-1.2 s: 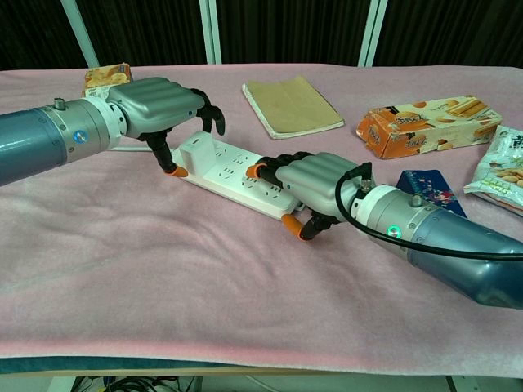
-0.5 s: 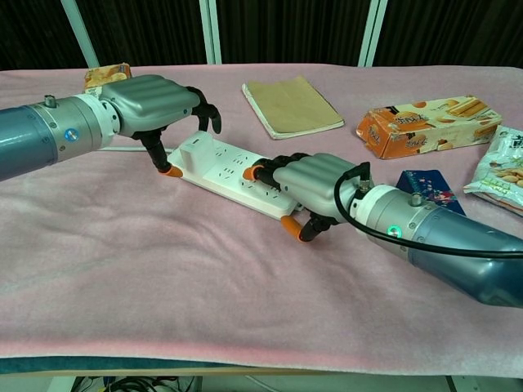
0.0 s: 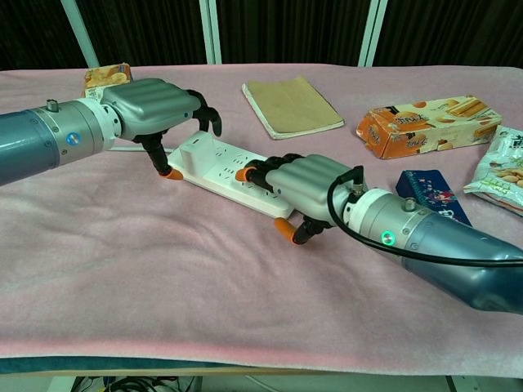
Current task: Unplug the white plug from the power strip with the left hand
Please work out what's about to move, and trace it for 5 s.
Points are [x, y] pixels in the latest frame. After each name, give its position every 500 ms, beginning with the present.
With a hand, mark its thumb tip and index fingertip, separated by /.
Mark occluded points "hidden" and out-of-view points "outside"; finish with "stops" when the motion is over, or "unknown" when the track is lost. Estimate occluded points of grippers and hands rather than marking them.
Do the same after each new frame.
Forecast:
white plug: [197, 154] [198, 154] [198, 154] [199, 154] [201, 154] [202, 154] [202, 153] [203, 152] [205, 149] [207, 146] [209, 140]
left robot hand: [183, 177]/[218, 136] [183, 178]/[220, 137] [185, 180]/[221, 140] [189, 180]/[221, 148] [194, 179]/[220, 155] [196, 178]/[220, 158] [197, 178]/[220, 158] [198, 176]/[221, 158] [199, 172]/[222, 156] [201, 168]/[224, 153] [203, 163]/[225, 146]
right robot hand: [275, 220]/[236, 177] [278, 228]/[239, 185] [278, 228]/[238, 184] [279, 228]/[239, 184] [281, 227]/[241, 183] [283, 227]/[243, 183] [283, 227]/[243, 183] stops

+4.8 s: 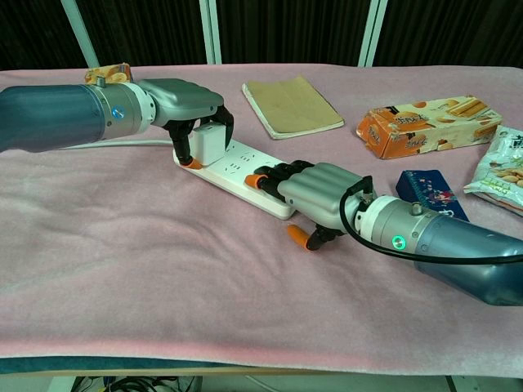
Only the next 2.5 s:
white plug: [208, 144] [210, 133] [195, 107] [117, 126] [39, 166] [9, 191]
left robot hand: [202, 167]/[225, 150] [204, 157]/[226, 139] [191, 134]/[214, 112] [112, 153]/[139, 130] [33, 194]/[66, 166] [5, 194]/[54, 154]
right robot hand: [288, 227]/[245, 181] [287, 226]/[245, 183] [283, 212]/[243, 169] [352, 158]/[305, 97] [455, 129]/[414, 64] outside

